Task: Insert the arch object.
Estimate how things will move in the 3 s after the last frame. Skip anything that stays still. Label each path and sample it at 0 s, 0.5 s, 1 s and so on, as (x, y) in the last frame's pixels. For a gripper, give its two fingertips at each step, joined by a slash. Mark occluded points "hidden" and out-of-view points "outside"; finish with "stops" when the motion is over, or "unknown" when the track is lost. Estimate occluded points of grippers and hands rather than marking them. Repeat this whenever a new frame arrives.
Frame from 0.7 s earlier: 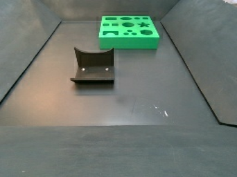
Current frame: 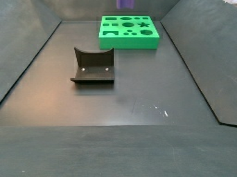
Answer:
purple arch peg: (126, 1) (120, 6) (115, 11) (111, 14) (110, 15) (112, 17) (114, 20)
robot gripper: outside outside outside outside (101, 1)/(120, 1) (102, 3)/(122, 4) (105, 8)/(124, 9)

